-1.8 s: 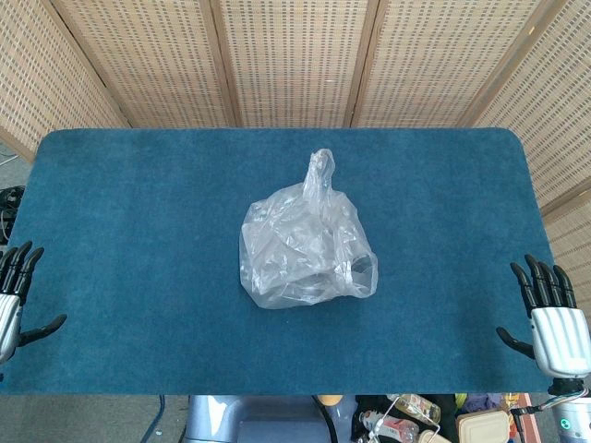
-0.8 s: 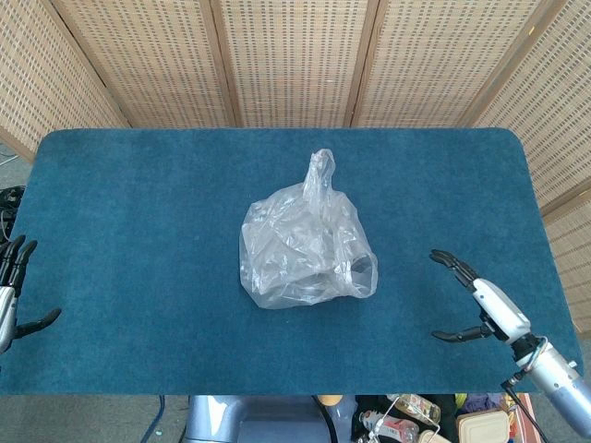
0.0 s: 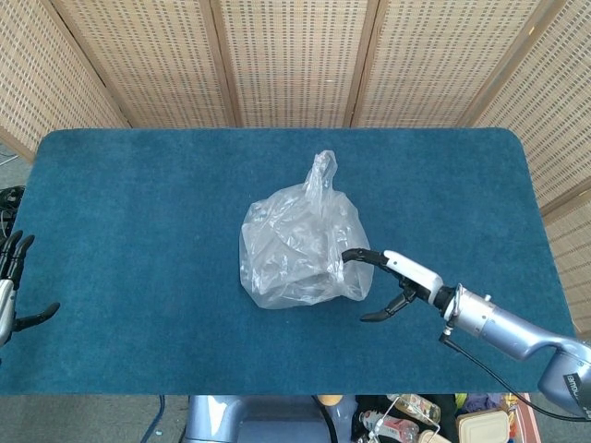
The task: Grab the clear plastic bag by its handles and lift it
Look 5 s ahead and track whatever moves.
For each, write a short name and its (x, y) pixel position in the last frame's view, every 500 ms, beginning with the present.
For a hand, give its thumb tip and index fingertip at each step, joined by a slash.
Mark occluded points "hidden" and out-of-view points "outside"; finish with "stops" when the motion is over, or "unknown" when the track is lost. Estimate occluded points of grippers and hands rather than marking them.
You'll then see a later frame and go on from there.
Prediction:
left robot hand: (58, 304)/(33, 236) (60, 304)/(36, 235) (60, 302)/(34, 234) (58, 300)/(32, 233) (57, 300)/(29, 232) (55, 299)/(27, 231) (53, 297)/(24, 230) (60, 288)/(33, 219) (104, 241)/(93, 169) (190, 182)/(211, 123) (261, 185)/(298, 149)
right robot hand: (361, 318)/(343, 259) (350, 310)/(333, 256) (327, 288)/(308, 240) (308, 277)/(290, 231) (313, 280)/(296, 235) (315, 276)/(295, 235) (306, 261)/(285, 233) (310, 266)/(294, 244) (317, 269)/(302, 247) (325, 269)/(310, 247) (329, 258)/(315, 237)

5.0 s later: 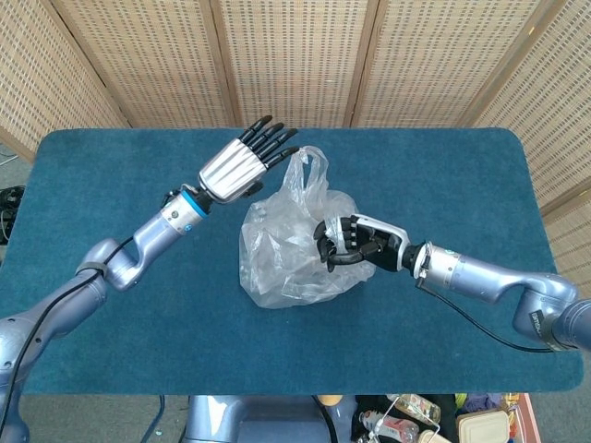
left robot hand: (261, 185)/(298, 149) (302, 173)/(325, 141) (304, 163)/(325, 129) (278, 171)/(302, 135) (271, 190)/(297, 155) (281, 198)/(308, 162) (289, 197)/(316, 160) (294, 195)/(321, 156) (298, 193)/(323, 154) stops
right robot hand: (329, 258)/(315, 237) (333, 253)/(319, 231) (337, 244)/(325, 222) (335, 230)/(327, 208) (325, 220)/(319, 198) (314, 217)/(308, 193) (302, 217)/(297, 189) (290, 216)/(288, 186) (289, 207)/(292, 177) stops

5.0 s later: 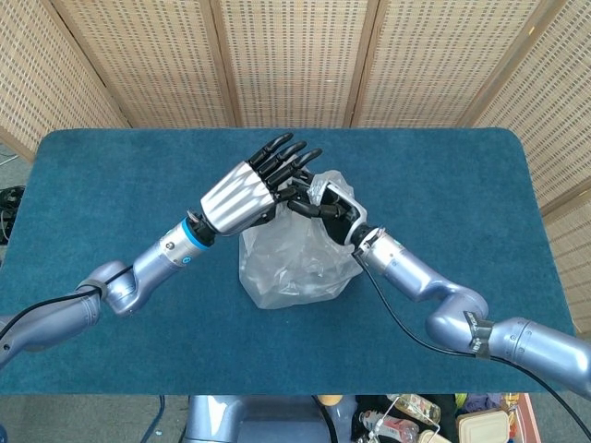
left robot hand: (296, 191)/(321, 150) (299, 189)/(323, 150) (302, 186)/(324, 148) (294, 190)/(324, 150) (281, 198)/(321, 149) (277, 191)/(307, 132) (266, 179)/(286, 111) (236, 159)/(242, 83) (168, 151)/(152, 72) (97, 196)/(64, 118) (49, 263)/(10, 192)
right robot hand: (288, 204)/(292, 174) (285, 209)/(290, 178) (284, 212)/(289, 181) (283, 213)/(289, 182) (283, 214)/(288, 184) (285, 204)/(285, 182) (286, 200)/(284, 181) (298, 199)/(287, 185) (316, 199)/(300, 190) (325, 204)/(311, 197) (321, 204)/(308, 193)

